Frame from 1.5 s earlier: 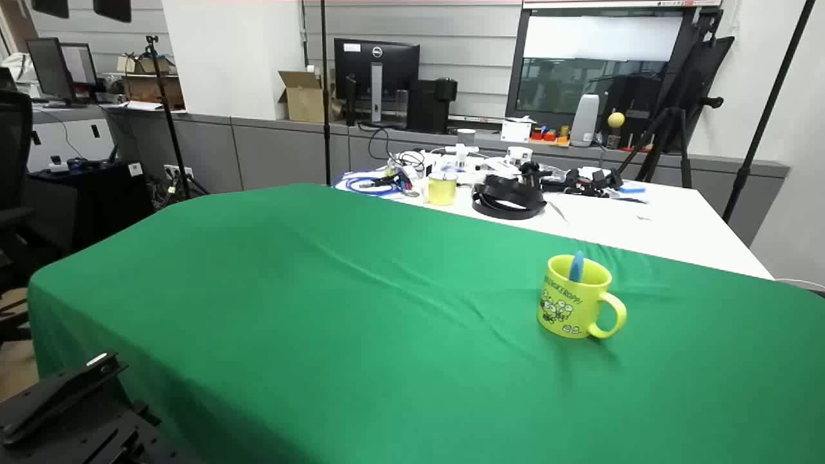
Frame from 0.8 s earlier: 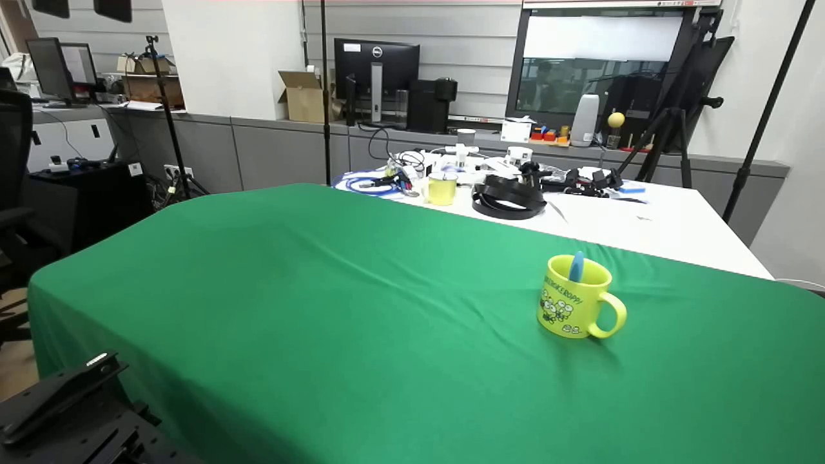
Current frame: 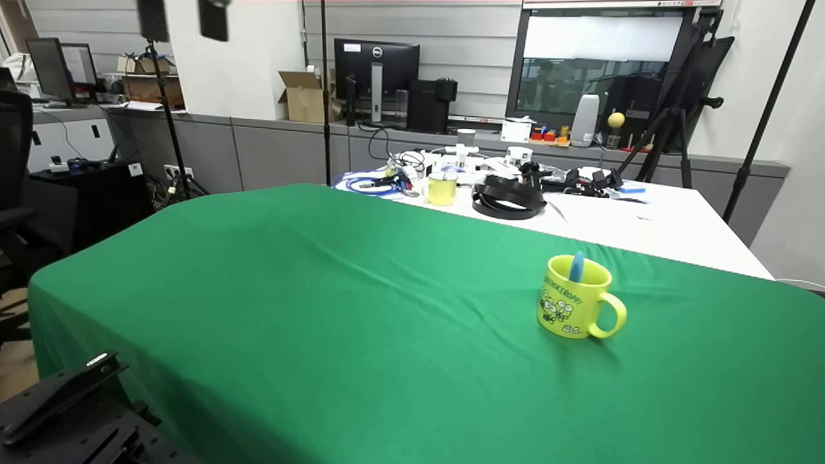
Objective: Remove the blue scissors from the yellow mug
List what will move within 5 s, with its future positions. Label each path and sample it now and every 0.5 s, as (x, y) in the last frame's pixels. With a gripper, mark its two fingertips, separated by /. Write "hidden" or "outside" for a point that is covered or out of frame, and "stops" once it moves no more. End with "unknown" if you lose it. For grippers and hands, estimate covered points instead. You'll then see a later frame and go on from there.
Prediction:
gripper: (214, 36)/(158, 36) (387, 69)/(313, 73) (481, 67)/(404, 70) (497, 73)/(426, 71) (534, 67)/(472, 68) (607, 101)/(554, 101) (663, 148)/(635, 157) (663, 164)/(645, 175) (654, 174)/(637, 186) (610, 207)/(607, 228) (599, 229)/(607, 254)

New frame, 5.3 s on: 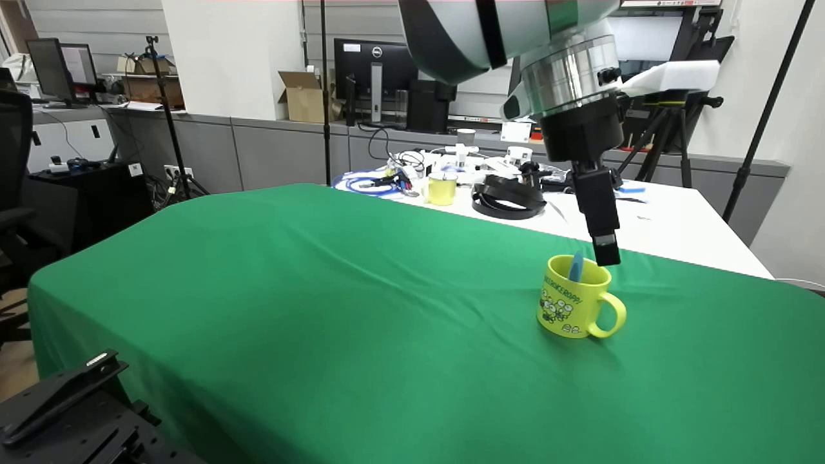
gripper: (599, 234)/(609, 261) (595, 241)/(606, 268) (592, 246)/(604, 273) (590, 251)/(602, 279) (589, 259)/(598, 282) (592, 269)/(595, 278) (593, 274)/(593, 274) (593, 263)/(599, 276) (597, 226)/(610, 253) (607, 194)/(618, 228) (589, 213)/(590, 252)

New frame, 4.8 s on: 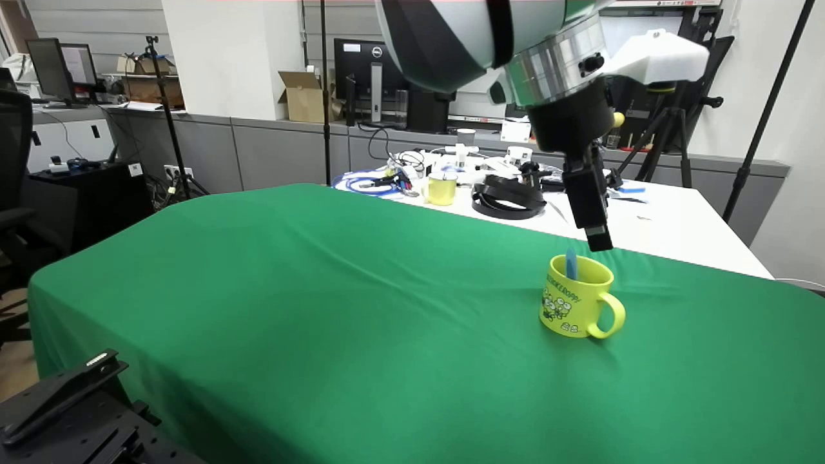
blue scissors: (571, 291) hidden hidden hidden (575, 286) (582, 268) (583, 227) (589, 184) (555, 189) (529, 219) (515, 264)
gripper: (599, 206)/(602, 244) (580, 219)/(580, 260) (573, 240)/(571, 279) (576, 257)/(575, 276) (582, 246)/(582, 254) (599, 223)/(598, 226) (592, 172)/(590, 175) (607, 115)/(605, 118) (574, 117)/(572, 119) (540, 159)/(539, 159) (535, 206)/(534, 204)

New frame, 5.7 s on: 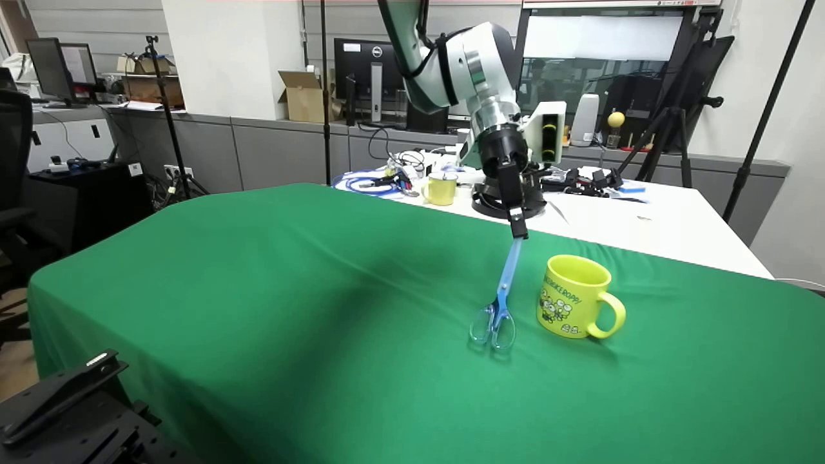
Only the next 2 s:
blue scissors: (501, 299) (499, 300) (498, 304) (498, 325) (498, 325)
gripper: (520, 239)/(520, 237) (517, 243)/(517, 241) (516, 237)/(514, 226) (521, 209)/(518, 191) (524, 201)/(521, 182)

